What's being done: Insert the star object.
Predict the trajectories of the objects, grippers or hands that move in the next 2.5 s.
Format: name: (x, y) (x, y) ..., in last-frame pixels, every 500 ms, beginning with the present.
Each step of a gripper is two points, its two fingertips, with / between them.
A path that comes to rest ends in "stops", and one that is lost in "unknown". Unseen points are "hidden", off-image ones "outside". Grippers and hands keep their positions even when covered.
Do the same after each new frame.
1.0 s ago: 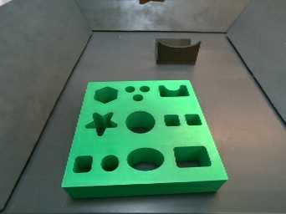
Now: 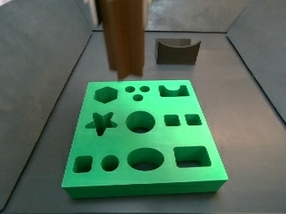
brown star peg: (124, 32) (94, 73) (100, 88) (94, 100) (92, 103) (101, 105)
robot gripper: (100, 25)/(146, 26) (71, 69)/(114, 63) (80, 87)/(120, 82) (75, 99)/(114, 94) (74, 105)/(112, 97) (84, 107)/(120, 98)

